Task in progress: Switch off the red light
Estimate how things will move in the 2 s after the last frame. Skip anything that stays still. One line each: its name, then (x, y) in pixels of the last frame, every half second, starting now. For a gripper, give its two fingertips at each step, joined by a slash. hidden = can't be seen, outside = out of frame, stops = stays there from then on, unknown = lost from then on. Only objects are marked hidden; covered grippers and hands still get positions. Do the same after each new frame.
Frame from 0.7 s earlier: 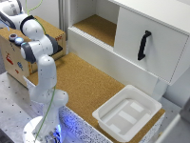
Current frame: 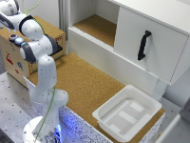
gripper: (15, 27)/(9, 27) (12, 28)/(12, 28) (13, 31)/(13, 31) (12, 28)/(12, 28) (22, 26)/(18, 26)

